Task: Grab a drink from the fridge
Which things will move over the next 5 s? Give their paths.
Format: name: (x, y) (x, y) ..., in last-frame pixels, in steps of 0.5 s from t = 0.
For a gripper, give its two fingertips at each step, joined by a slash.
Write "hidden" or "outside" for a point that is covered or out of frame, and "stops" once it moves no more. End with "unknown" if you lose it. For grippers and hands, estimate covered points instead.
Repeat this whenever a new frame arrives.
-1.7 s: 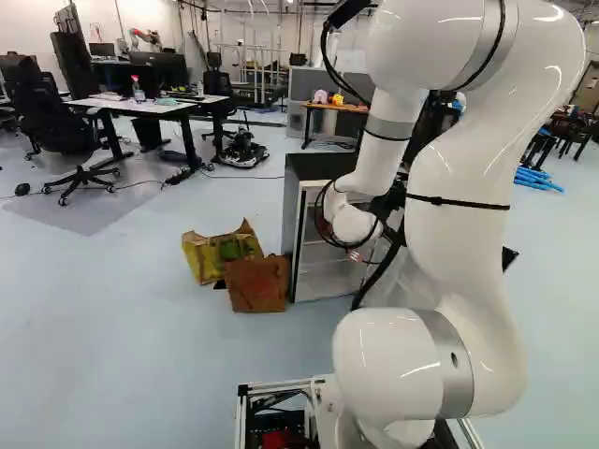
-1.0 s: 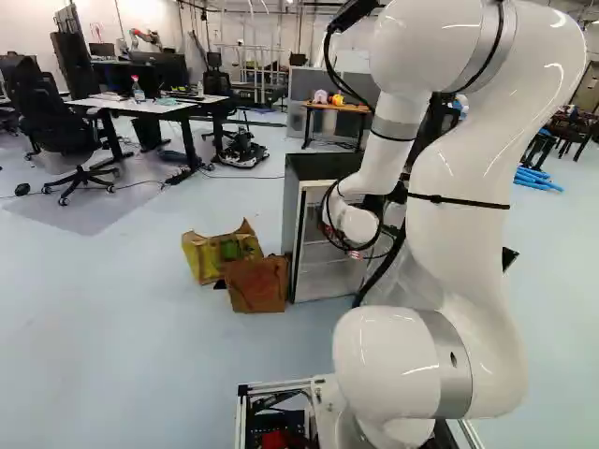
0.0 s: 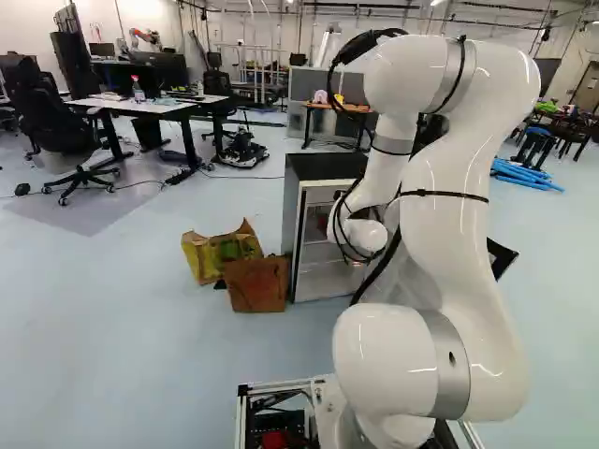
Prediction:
robot's right gripper: (328, 225)/(360, 228) (320, 232)/(351, 232) (319, 239)/(349, 239) (318, 244)/(348, 244) (318, 247)/(347, 247) (317, 247)/(345, 247) (319, 244)/(346, 244) (320, 240)/(347, 240) (319, 236)/(345, 236) stops

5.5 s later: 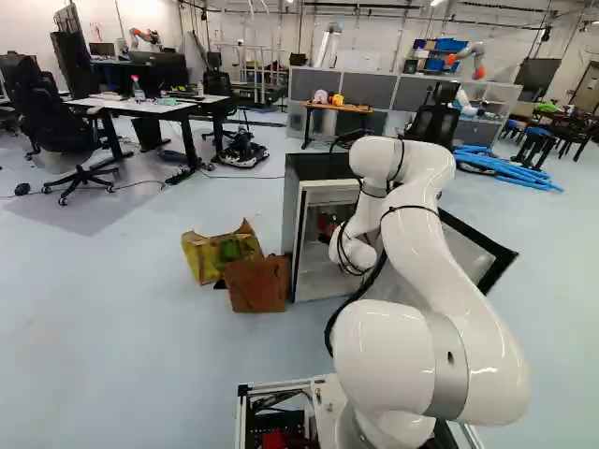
robot's right gripper: (320, 234)/(341, 233) (321, 233)/(339, 233) (321, 233)/(339, 232) (320, 230)/(338, 229) (319, 227)/(336, 226) (320, 224)/(336, 223) (323, 223)/(332, 223) (324, 224)/(332, 223) (326, 223)/(336, 223) (330, 223)/(340, 223) (334, 224)/(344, 224)

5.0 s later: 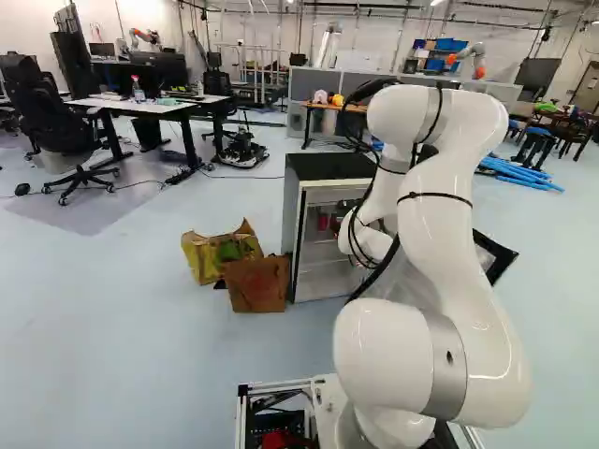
red soda can: (339, 227) (343, 227) (345, 223) (348, 219) (352, 216) (354, 214) (355, 206) (356, 198) (357, 189) (358, 179) (356, 170)
robot's right gripper: (334, 224)/(344, 224) (338, 224)/(349, 224) (339, 217)/(351, 218) (341, 211)/(352, 211) (344, 211)/(355, 211) (347, 210)/(359, 210) (348, 203)/(361, 203) (349, 194)/(362, 194) (349, 184)/(361, 183) (350, 175)/(363, 174) (349, 165)/(362, 163)

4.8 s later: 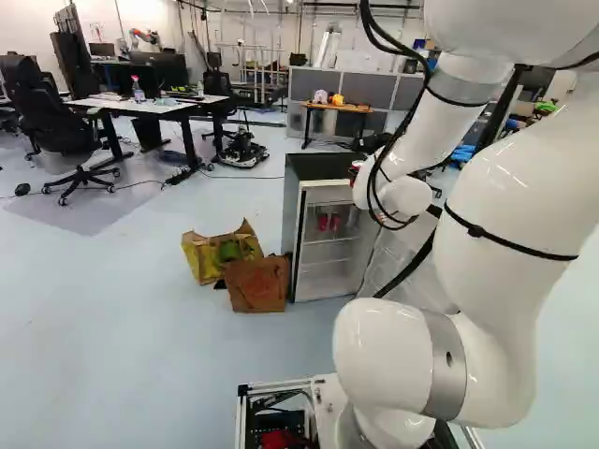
red soda can: (358, 174) (353, 164) (344, 161) hidden hidden hidden hidden hidden hidden hidden hidden
robot's right gripper: (350, 169)/(363, 168) (345, 159)/(358, 158) (335, 155)/(347, 154) (330, 153)/(341, 151) (329, 151)/(340, 150) (328, 151)/(338, 150) (328, 152)/(338, 151) (329, 145)/(340, 144) (329, 146)/(340, 145) (329, 150)/(340, 149) (330, 154)/(340, 153)

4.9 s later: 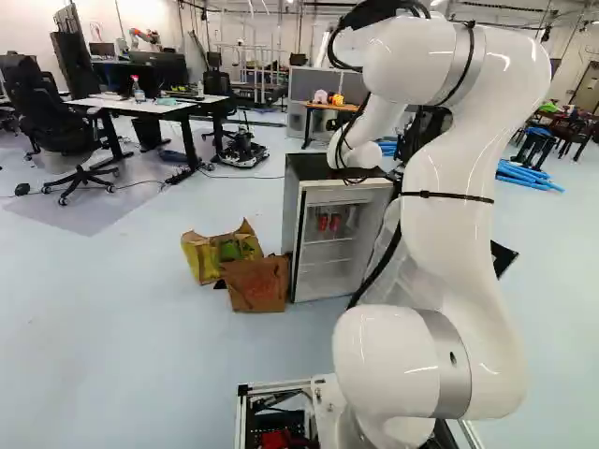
robot's right gripper: (329, 153)/(340, 153) (330, 156)/(340, 155) (323, 156)/(349, 154) (323, 159)/(353, 156) (333, 162)/(364, 160) (347, 164)/(379, 162) (363, 172)/(397, 172) (380, 179)/(418, 181) (397, 182)/(438, 189) (412, 184)/(455, 196) (424, 188)/(468, 204)

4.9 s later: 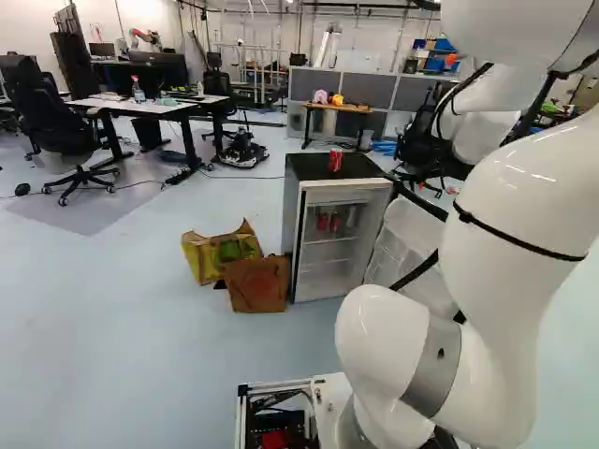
robot's right gripper: (422, 188)/(465, 204) (435, 188)/(479, 205) (444, 191)/(487, 210) (450, 193)/(492, 214) (454, 198)/(493, 220) (452, 205)/(488, 229) (448, 213)/(483, 237) (447, 215)/(482, 239) (443, 217)/(479, 241) (440, 219)/(475, 244) (435, 221)/(471, 246)

